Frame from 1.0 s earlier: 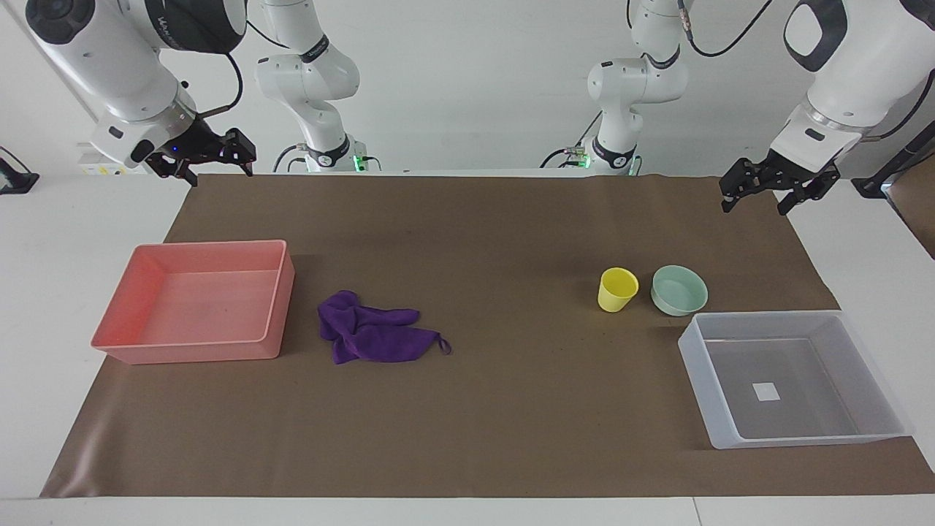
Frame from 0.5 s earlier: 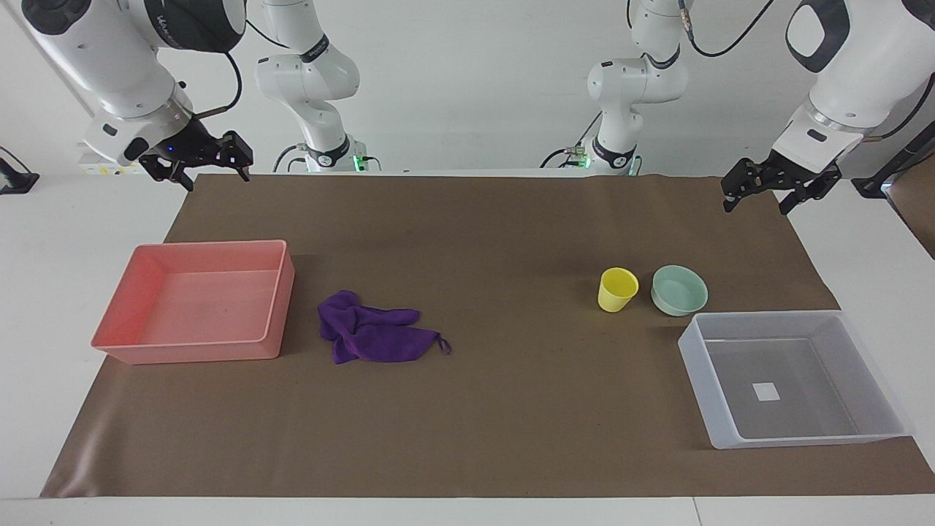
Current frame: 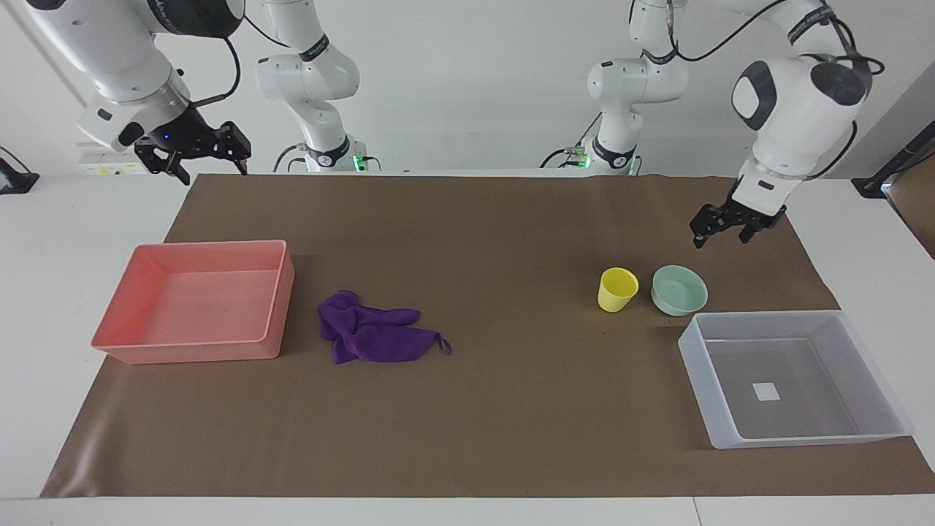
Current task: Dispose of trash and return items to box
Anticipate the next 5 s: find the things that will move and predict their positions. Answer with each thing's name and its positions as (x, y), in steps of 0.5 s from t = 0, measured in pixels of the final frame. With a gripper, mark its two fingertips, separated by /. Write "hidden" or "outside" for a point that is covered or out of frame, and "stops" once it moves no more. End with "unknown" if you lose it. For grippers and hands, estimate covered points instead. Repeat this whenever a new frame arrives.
purple cloth: (374, 330) (374, 330) (374, 330) (375, 331) (371, 332) (339, 310) (272, 268) (229, 262) (208, 274) (220, 292) (219, 296)
mint green bowl: (679, 289) (679, 289) (679, 289) (678, 287) (685, 274) (734, 278) (761, 341) (764, 370) (761, 383) stops
robot's left gripper: (700, 246)/(742, 241) (679, 268)/(715, 262) (677, 278)/(703, 272) (685, 282)/(696, 280) (710, 263)/(712, 263) (759, 267)/(760, 266) (791, 343)/(792, 342) (785, 352)/(787, 351) (782, 370)/(784, 369) (787, 345)/(816, 332) (658, 277)/(696, 266)
robot's right gripper: (190, 180)/(243, 172) (258, 236)/(308, 225) (303, 304)/(348, 293) (339, 342)/(379, 330) (350, 341)/(366, 336) (322, 300)/(326, 299) (264, 251)/(269, 250) (194, 242)/(200, 241) (191, 263)/(195, 263) (194, 279)/(212, 279) (189, 267)/(236, 264)

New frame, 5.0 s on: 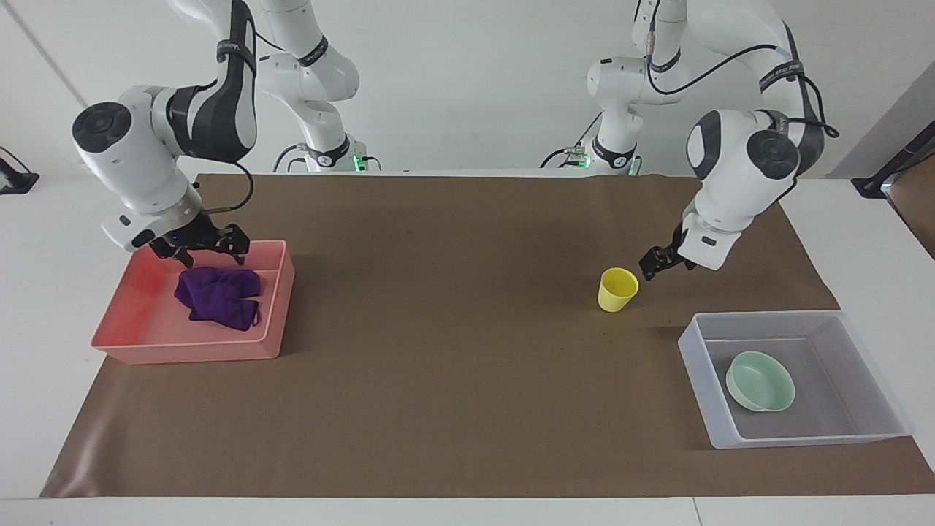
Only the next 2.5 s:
yellow cup: (617, 289) (617, 289) (630, 285) (753, 316) (773, 369) (771, 384)
robot's left gripper: (653, 277)/(691, 267) (626, 286)/(655, 277) (642, 283)/(643, 283) (771, 303)/(772, 302) (780, 369)/(781, 369) (781, 369)/(801, 360)
robot's right gripper: (191, 265)/(238, 262) (214, 223)/(266, 219) (215, 179)/(268, 173) stops

